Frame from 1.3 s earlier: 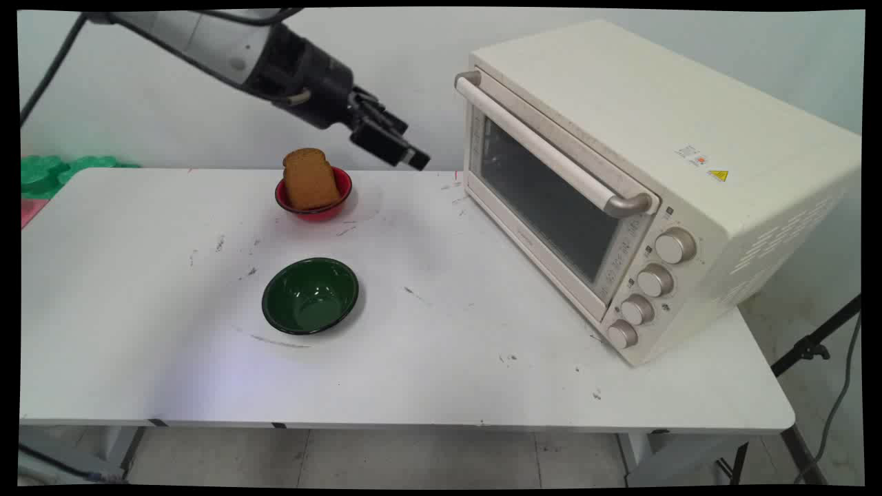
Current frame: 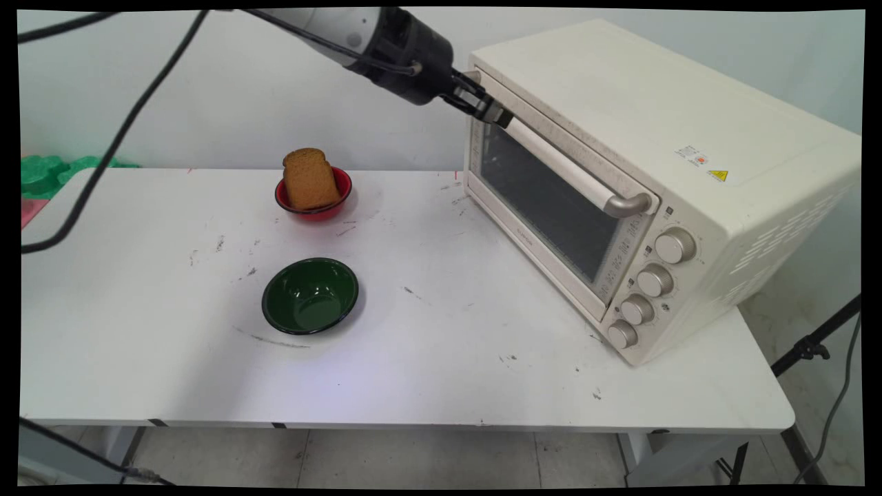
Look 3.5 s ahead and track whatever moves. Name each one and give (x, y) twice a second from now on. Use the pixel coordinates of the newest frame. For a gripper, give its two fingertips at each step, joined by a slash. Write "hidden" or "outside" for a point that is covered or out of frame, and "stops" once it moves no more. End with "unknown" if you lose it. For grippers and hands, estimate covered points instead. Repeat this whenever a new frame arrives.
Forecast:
glass oven door with handle: (550, 197) (550, 197) (549, 198) (543, 202) (538, 206) (527, 213) (512, 225) (496, 236)
robot gripper: (509, 120)/(499, 112) (528, 118)/(516, 119) (543, 118)/(529, 127) (531, 129)/(520, 137) (520, 139)/(511, 146) (503, 156)/(494, 163) (479, 179)/(469, 186) (455, 202)/(443, 210)

